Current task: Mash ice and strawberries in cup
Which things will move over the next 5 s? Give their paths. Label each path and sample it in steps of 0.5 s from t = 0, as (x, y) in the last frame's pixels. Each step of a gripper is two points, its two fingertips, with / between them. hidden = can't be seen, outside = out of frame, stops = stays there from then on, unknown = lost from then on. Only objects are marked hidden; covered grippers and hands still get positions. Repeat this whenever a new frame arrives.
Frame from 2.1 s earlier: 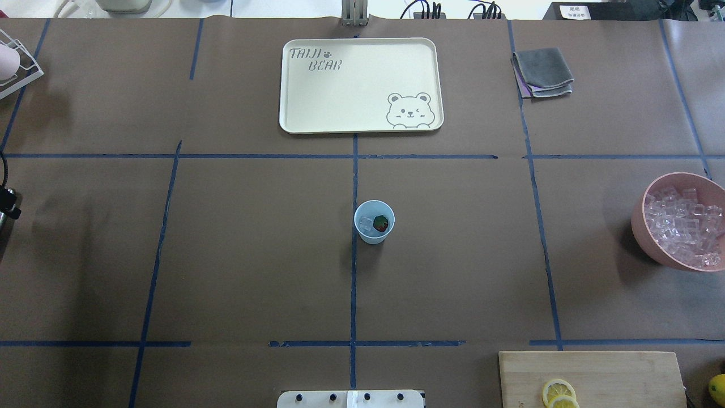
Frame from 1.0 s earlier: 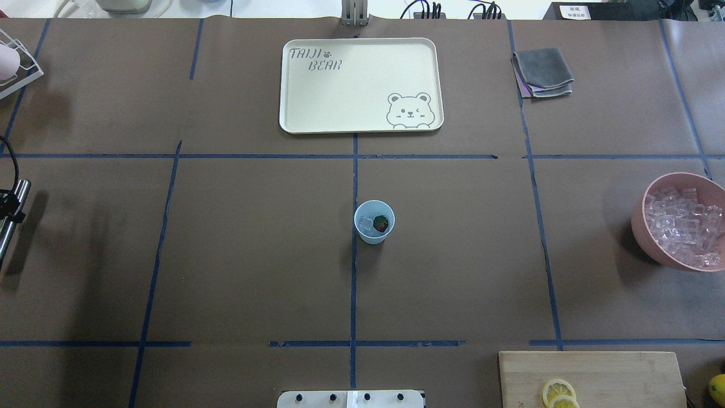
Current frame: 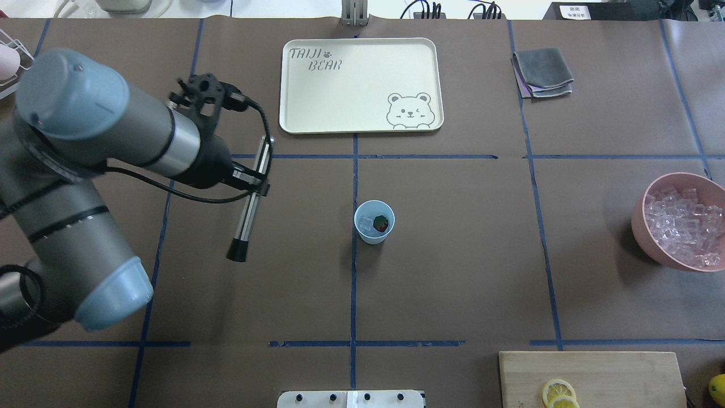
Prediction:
steel muddler with black tip: (252, 199) (323, 174) (349, 170) (368, 169) (378, 180) (381, 193) (381, 197) (380, 201) (379, 202) (378, 203) (385, 195)
robot's left gripper: (252, 184)/(264, 189) (340, 153)/(353, 159) (363, 133)/(375, 142) (373, 145)/(384, 155) (380, 174)/(391, 186) (382, 183)/(393, 194) (381, 186)/(391, 198) (380, 191)/(390, 203) (378, 194)/(388, 205) (378, 195)/(389, 206) (390, 184)/(401, 196)

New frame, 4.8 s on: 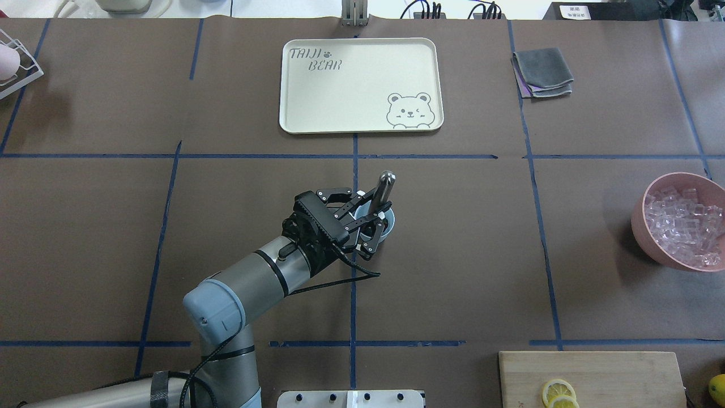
steel muddler with black tip: (379, 202) (386, 185) (360, 150) (278, 138) (168, 139) (49, 181) (11, 211) (1, 213) stops
robot's left gripper: (383, 192)/(394, 203) (391, 167)/(403, 179) (354, 144)/(368, 154) (279, 130)/(293, 136) (151, 131)/(165, 132) (51, 174)/(65, 175) (12, 204)/(26, 206) (0, 210)/(14, 211) stops

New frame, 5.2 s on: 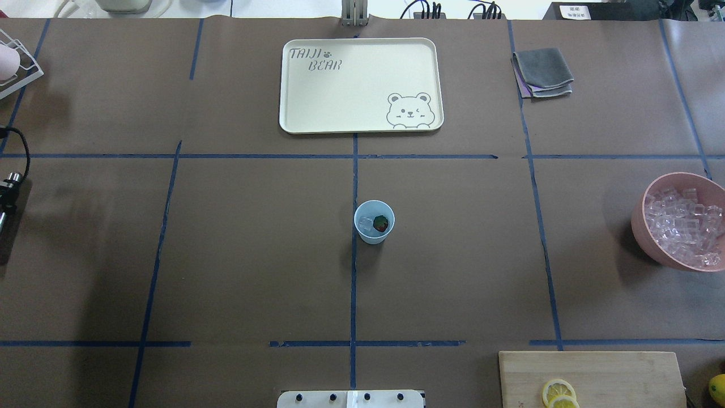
robot's left gripper: outside/(13, 214) outside/(25, 210) outside/(13, 172) outside outside outside outside outside outside outside outside

